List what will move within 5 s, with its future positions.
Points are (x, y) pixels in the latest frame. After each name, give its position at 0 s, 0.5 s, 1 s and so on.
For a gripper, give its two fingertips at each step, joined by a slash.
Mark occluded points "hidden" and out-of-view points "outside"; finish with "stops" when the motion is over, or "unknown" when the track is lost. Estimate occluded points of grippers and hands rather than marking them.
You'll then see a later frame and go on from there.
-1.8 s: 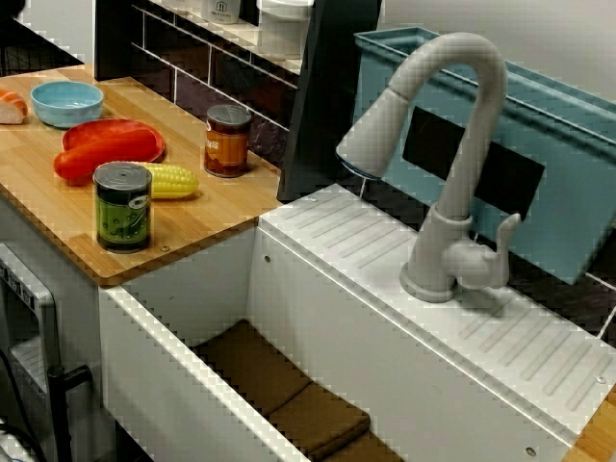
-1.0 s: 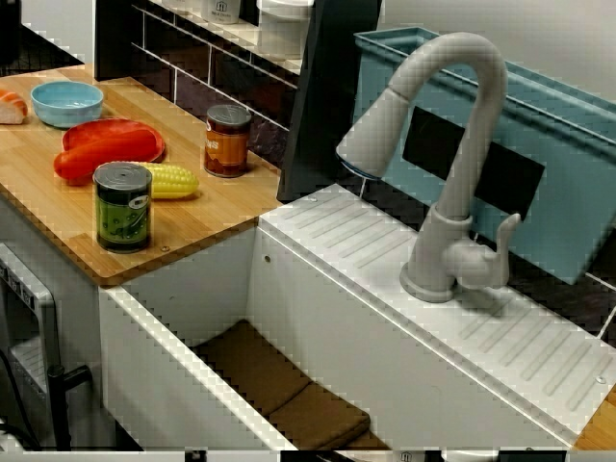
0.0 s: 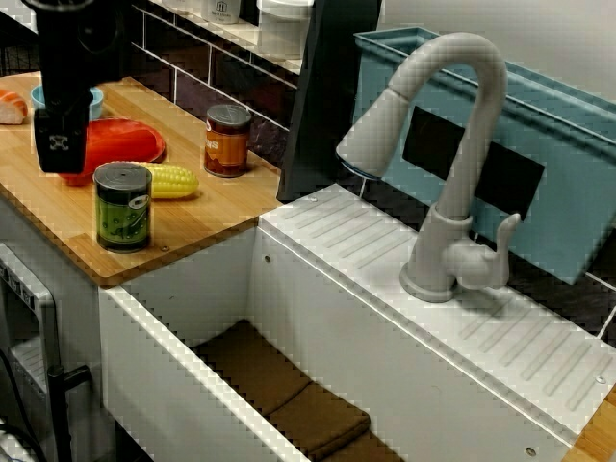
green can: (123, 207) (123, 207) (128, 205) (130, 203) (143, 202) (159, 202) (172, 203) (187, 206) (188, 206) (192, 206) (200, 206)
black robot gripper: (61, 171)/(60, 141) (71, 191)/(73, 158) (81, 194)/(86, 164) (79, 194)/(85, 164) (96, 202)/(101, 170) (117, 212)/(121, 179) (132, 220)/(138, 186) (138, 226)/(143, 192) (143, 223)/(146, 190) (155, 218)/(155, 186) (171, 216)/(166, 186)

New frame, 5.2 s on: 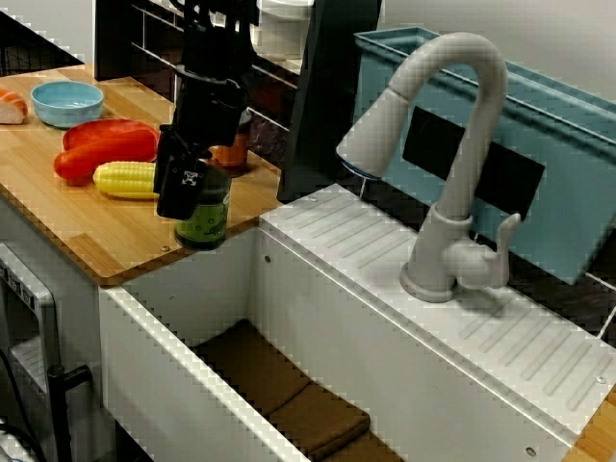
green can: (203, 207) (207, 207) (214, 203) (217, 201) stops
black robot gripper: (175, 218)/(167, 189) (179, 219)/(168, 193) (174, 216)/(166, 191) (169, 213)/(163, 187) (161, 212)/(156, 183) (147, 193)/(134, 177) (160, 173)/(148, 152) (176, 160)/(166, 136) (192, 157)/(175, 139) (214, 182)/(186, 157) (220, 185)/(191, 160)

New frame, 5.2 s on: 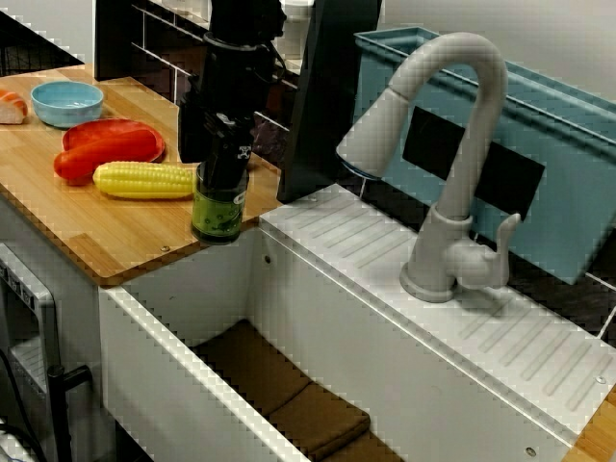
green can: (220, 202) (219, 202) (218, 201) (218, 201) (219, 202) (220, 202) (220, 203) (239, 290) (252, 344) (262, 355) (268, 353)
black robot gripper: (222, 187)/(192, 162) (222, 180)/(191, 156) (220, 167)/(189, 148) (210, 153)/(180, 141) (211, 155)/(181, 146) (216, 162)/(186, 154) (220, 169)/(190, 161) (223, 173)/(192, 166) (213, 185)/(182, 175) (197, 178)/(167, 165) (179, 166)/(152, 147)

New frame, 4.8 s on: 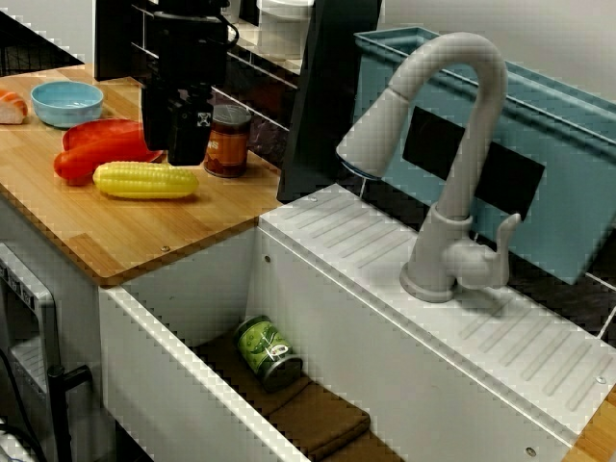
yellow corn cob: (146, 180) (146, 180) (146, 180) (146, 180) (146, 180) (146, 181) (145, 182) (146, 182) (145, 183) (165, 172) (185, 160)
black robot gripper: (186, 165)/(158, 149) (169, 167)/(146, 144) (154, 165)/(143, 140) (147, 164)/(141, 138) (143, 175)/(136, 148) (140, 188)/(130, 158) (138, 200)/(124, 167) (138, 200)/(124, 167) (138, 200)/(123, 167) (158, 189)/(142, 158) (179, 179)/(160, 148)

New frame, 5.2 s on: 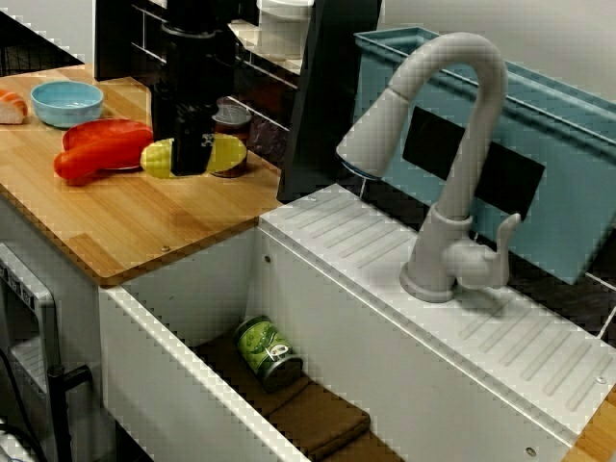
yellow corn cob: (193, 156) (215, 167) (231, 169) (235, 164) (249, 257) (265, 372) (269, 397) stops
black robot gripper: (188, 174)/(167, 144) (209, 185)/(187, 154) (225, 188)/(201, 156) (229, 183)/(204, 151) (233, 190)/(205, 161) (233, 190)/(203, 166) (210, 174)/(179, 150) (186, 168)/(154, 141) (163, 175)/(132, 143) (146, 184)/(115, 150) (135, 178)/(106, 147)

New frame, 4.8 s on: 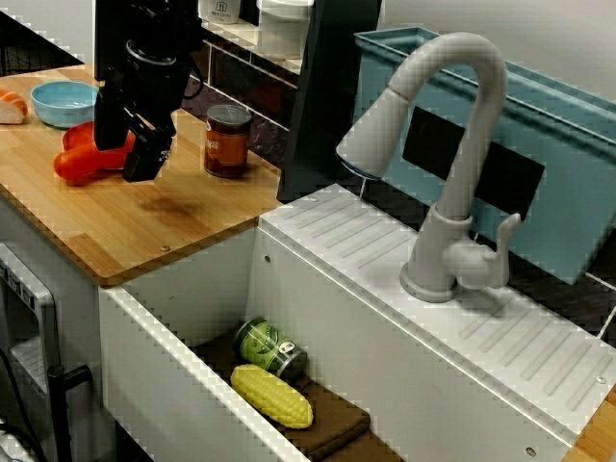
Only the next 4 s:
black robot gripper: (138, 180)/(109, 148) (130, 175)/(102, 145) (122, 170)/(94, 141) (119, 163)/(91, 135) (115, 157)/(88, 130) (117, 154)/(88, 128) (117, 155)/(87, 128) (116, 158)/(86, 131) (115, 162)/(84, 135)

